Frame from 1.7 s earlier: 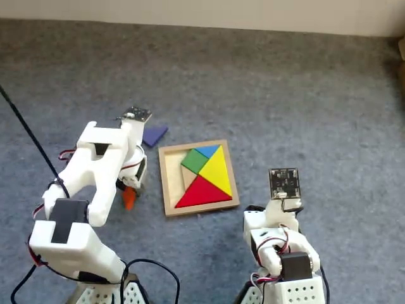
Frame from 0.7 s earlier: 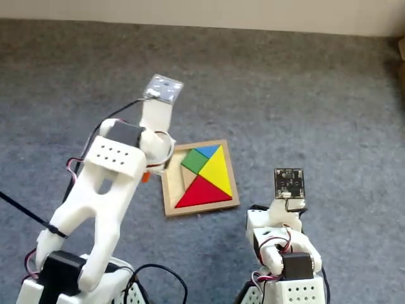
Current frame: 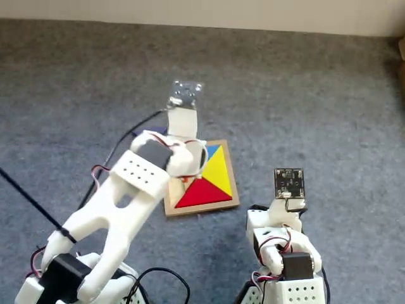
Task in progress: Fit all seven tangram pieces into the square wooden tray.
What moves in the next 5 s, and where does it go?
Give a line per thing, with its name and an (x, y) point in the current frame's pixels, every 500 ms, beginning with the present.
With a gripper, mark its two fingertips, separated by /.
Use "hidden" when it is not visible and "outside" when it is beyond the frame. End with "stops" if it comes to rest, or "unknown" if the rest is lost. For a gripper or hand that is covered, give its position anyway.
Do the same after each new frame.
orange parallelogram piece: (185, 167) (185, 166) (186, 165) (187, 167) (189, 169) (188, 169) (188, 169) (188, 169) (187, 169) (184, 169) (176, 172)
left gripper: (176, 168)/(195, 171) (176, 167)/(196, 169) (176, 166)/(197, 167) (172, 165)/(195, 163) (167, 164)/(192, 158) (162, 158)/(190, 156) (178, 165)/(206, 174) (177, 163)/(204, 175) (170, 159)/(197, 170) (169, 163)/(195, 175) (161, 167)/(187, 172)

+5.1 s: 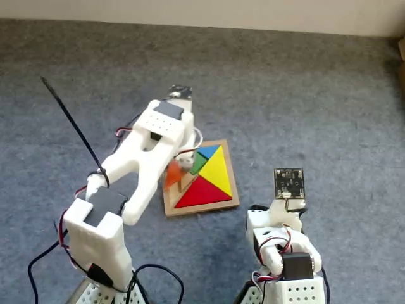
orange parallelogram piece: (175, 172) (168, 177) (187, 186) stops
purple triangle piece: hidden hidden hidden (151, 135) (151, 135) (151, 135) (151, 135) (151, 135) (150, 136) (150, 137) (149, 144)
square wooden tray: (199, 178) (199, 178) (209, 179) stops
left gripper: (159, 167)/(185, 172) (155, 175)/(178, 182) (161, 185)/(198, 188) (161, 176)/(202, 180) (139, 155)/(180, 162) (122, 138)/(162, 143) (130, 135)/(163, 126) (135, 143)/(165, 129) (137, 145)/(166, 130) (137, 145)/(166, 132) (133, 141)/(159, 139)

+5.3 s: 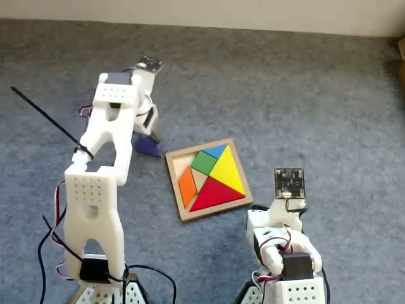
left gripper: (129, 137)/(159, 143) (128, 141)/(161, 134) (130, 148)/(160, 142) (131, 152)/(159, 148) (136, 151)/(159, 149) (142, 150)/(158, 151) (138, 148)/(156, 151) (135, 146)/(154, 151) (131, 144)/(154, 151) (128, 143)/(158, 150) (129, 141)/(160, 148)

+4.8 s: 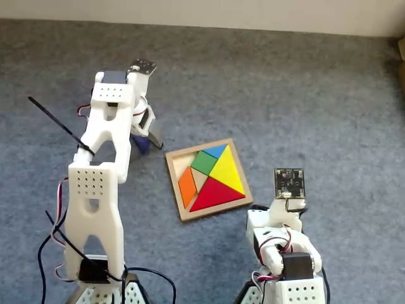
purple triangle piece: (141, 142) (146, 142) (155, 146) (168, 146) (177, 145) (167, 146) (165, 147) stops
left gripper: (127, 143)/(161, 149) (133, 140)/(158, 148) (144, 142)/(166, 151) (158, 147)/(180, 157) (166, 149)/(189, 161) (156, 143)/(179, 154) (153, 148)/(175, 157) (154, 141)/(174, 149) (154, 138)/(180, 144) (152, 139)/(184, 144) (155, 140)/(179, 147)

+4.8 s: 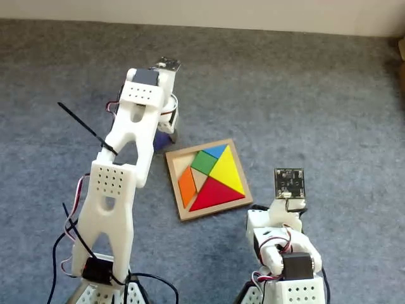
purple triangle piece: (161, 140) (172, 149) (183, 157) (197, 170) (196, 170) (184, 164) (180, 162) (176, 160) (172, 161) stops
left gripper: (151, 137)/(174, 143) (162, 144)/(187, 154) (172, 152)/(199, 165) (175, 156)/(209, 172) (183, 164)/(214, 181) (174, 161)/(204, 177) (170, 160)/(199, 175) (166, 154)/(197, 167) (158, 154)/(188, 167) (157, 156)/(179, 167) (160, 153)/(180, 164)

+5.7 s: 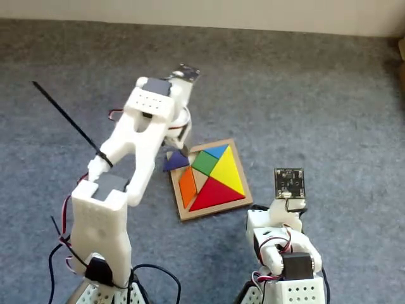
purple triangle piece: (176, 162) (171, 160) hidden (196, 147) (195, 146) (196, 145) (197, 143) (194, 138) (191, 133) (187, 136) (183, 143)
square wooden tray: (209, 180) (209, 180) (204, 188) (210, 192) (210, 193) (211, 193) stops
left gripper: (161, 145)/(187, 156) (161, 158)/(185, 170) (168, 158)/(178, 166) (176, 157)/(191, 167) (174, 150)/(201, 159) (180, 144)/(206, 147) (188, 148)/(205, 150) (178, 141)/(200, 139) (168, 134)/(196, 128) (164, 132)/(193, 130) (163, 136)/(189, 139)

